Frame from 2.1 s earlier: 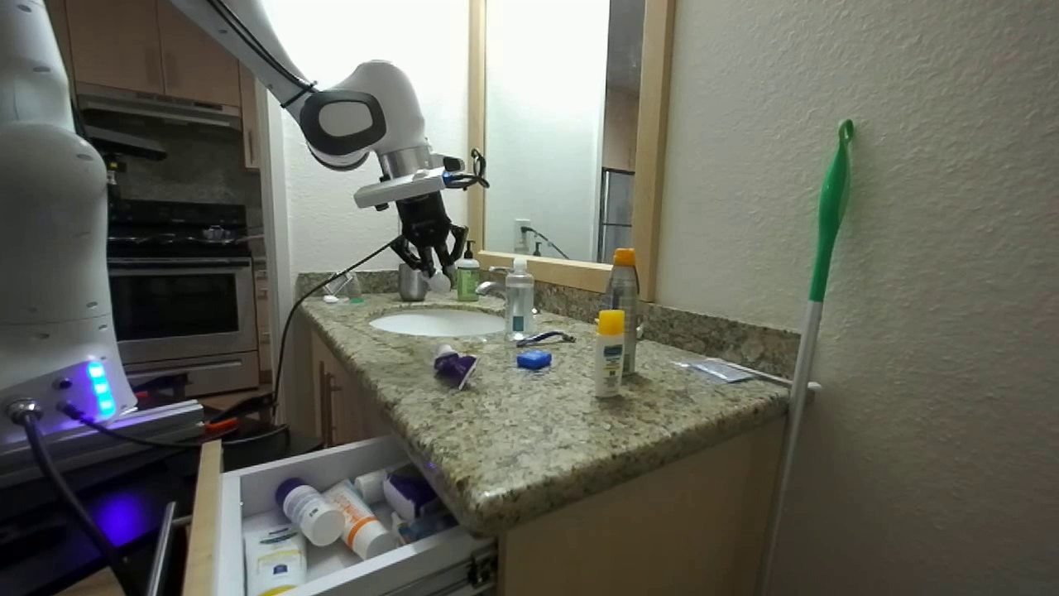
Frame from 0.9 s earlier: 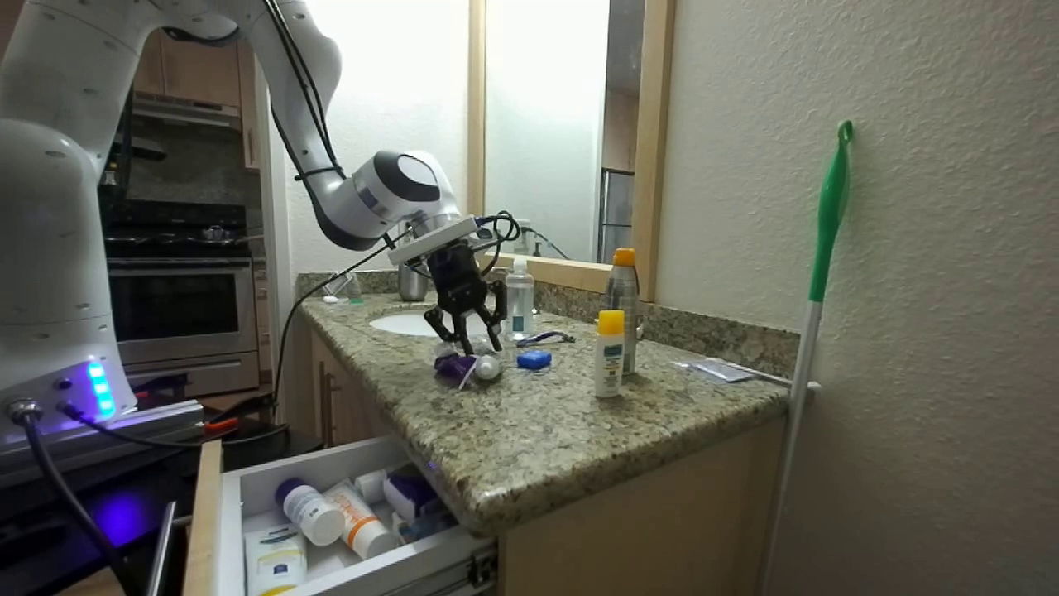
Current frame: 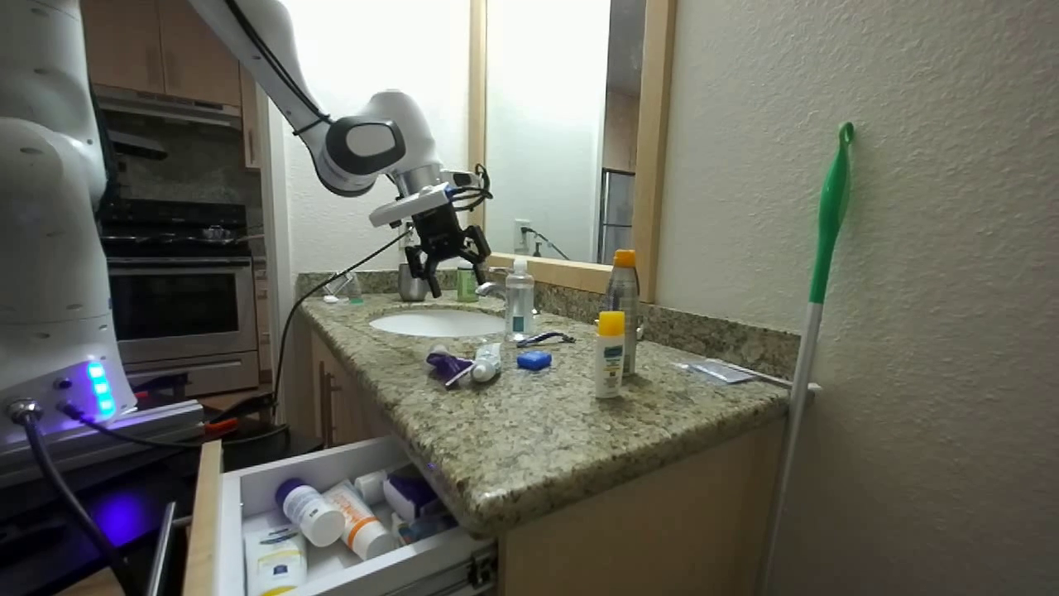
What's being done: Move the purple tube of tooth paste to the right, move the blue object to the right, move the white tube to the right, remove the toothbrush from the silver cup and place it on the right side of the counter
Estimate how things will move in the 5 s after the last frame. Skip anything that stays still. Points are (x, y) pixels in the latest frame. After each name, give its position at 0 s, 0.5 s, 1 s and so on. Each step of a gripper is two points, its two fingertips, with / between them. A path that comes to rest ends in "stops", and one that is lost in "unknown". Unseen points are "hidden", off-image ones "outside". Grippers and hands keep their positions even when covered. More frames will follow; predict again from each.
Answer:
gripper: (481, 284)/(439, 297) (409, 224)/(370, 228) (378, 211)/(340, 212) (387, 231)/(358, 233) (409, 252)/(384, 252) (432, 252)/(410, 250) (438, 255)/(416, 254) (453, 257)/(431, 255) (439, 249)/(416, 246) (438, 250)/(414, 246) (428, 245)/(404, 241)

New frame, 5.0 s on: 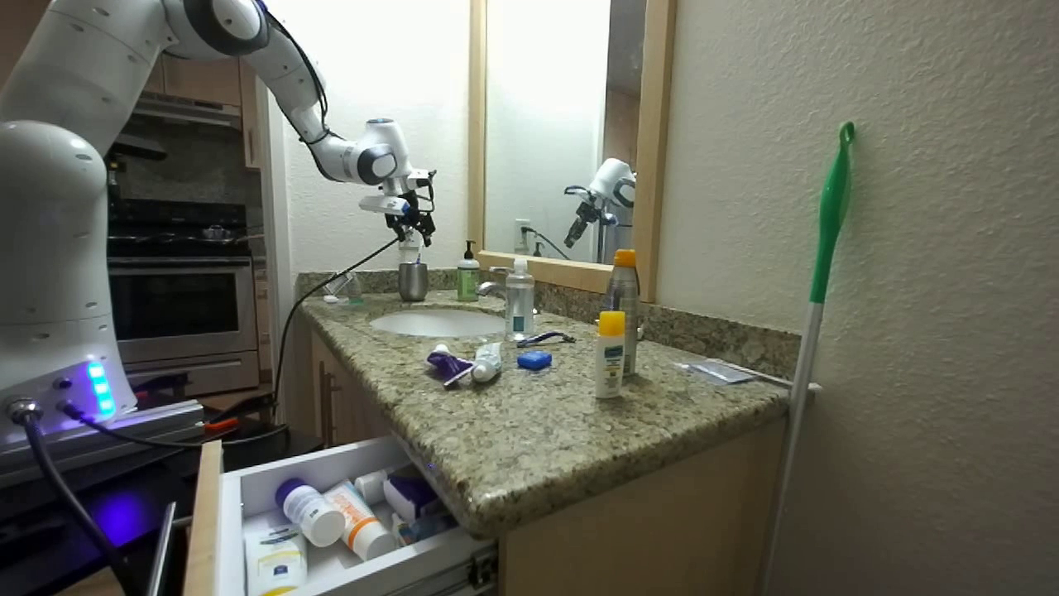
gripper: (428, 245)/(404, 241) (431, 256)/(407, 254) (428, 252)/(404, 251) (428, 250)/(405, 249) (425, 252)/(415, 251) (421, 251)/(420, 251) (423, 218)/(422, 218) (435, 229)/(424, 230) (428, 236)/(410, 238) (437, 253)/(420, 254) (443, 251)/(427, 252)

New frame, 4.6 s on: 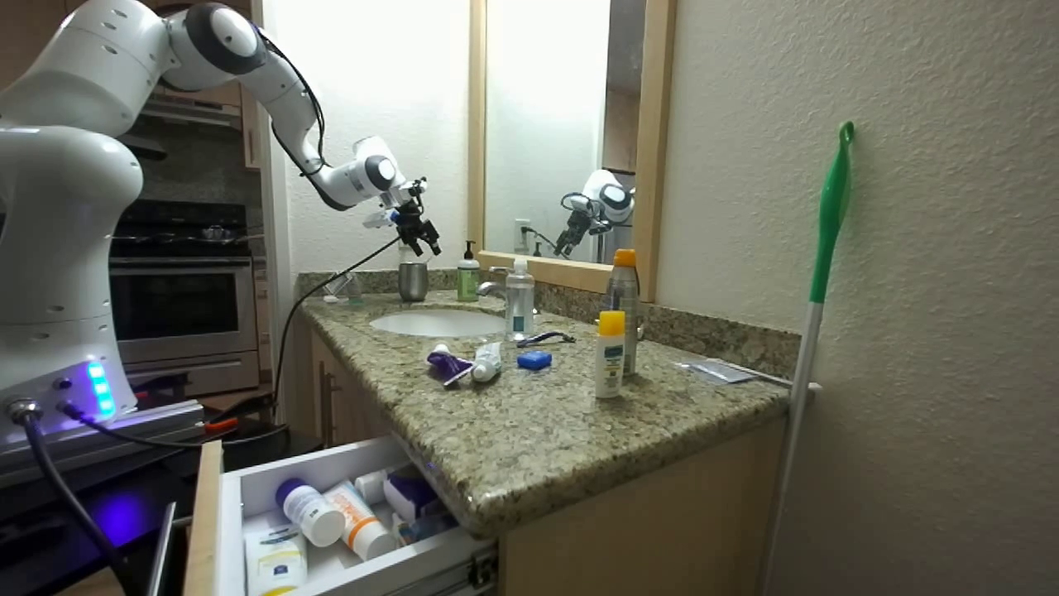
blue and white toothbrush: (422, 268) (422, 268) (422, 268) (422, 269) (422, 270) (416, 263) (408, 254) (414, 238) (427, 214) (436, 187) (435, 169)
gripper: (437, 253)/(420, 254) (443, 252)/(427, 253) (445, 250)/(428, 251) (446, 251)/(430, 252) (443, 252)/(436, 252) (441, 249)/(439, 249) (433, 233)/(432, 233) (423, 219)/(421, 218) (456, 187)/(454, 188) (472, 163)/(470, 165) (476, 163)/(473, 165)

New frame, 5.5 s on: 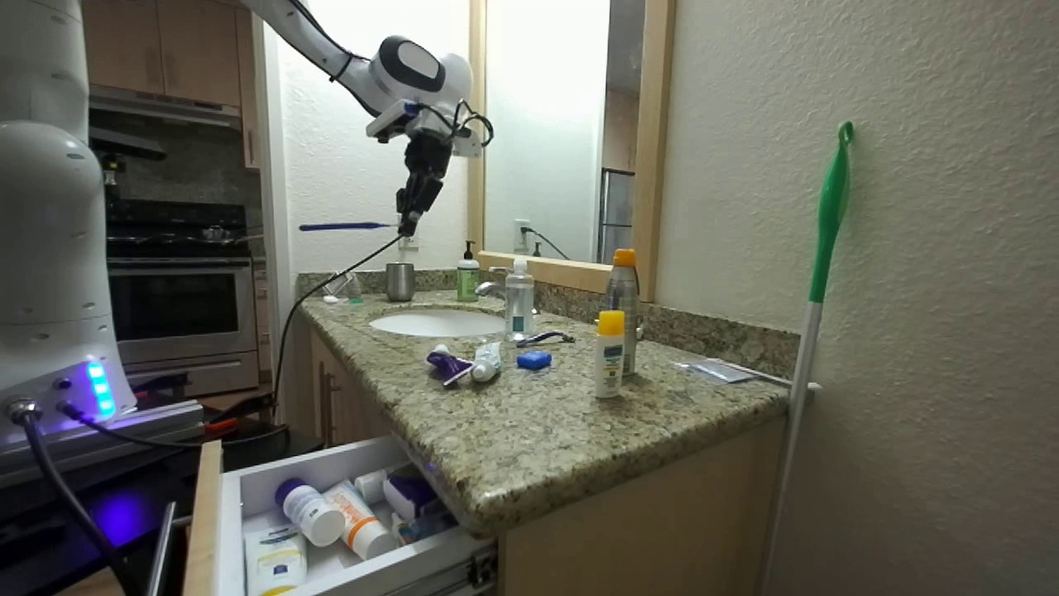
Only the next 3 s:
blue and white toothbrush: (352, 227) (318, 300) (368, 315) (400, 307) (416, 320) (437, 333) (452, 343)
gripper: (408, 235)/(406, 236) (370, 300)/(369, 299) (414, 300)/(414, 301) (438, 285)/(439, 285) (463, 306)/(464, 307) (483, 330)/(487, 329) (512, 295)/(522, 297)

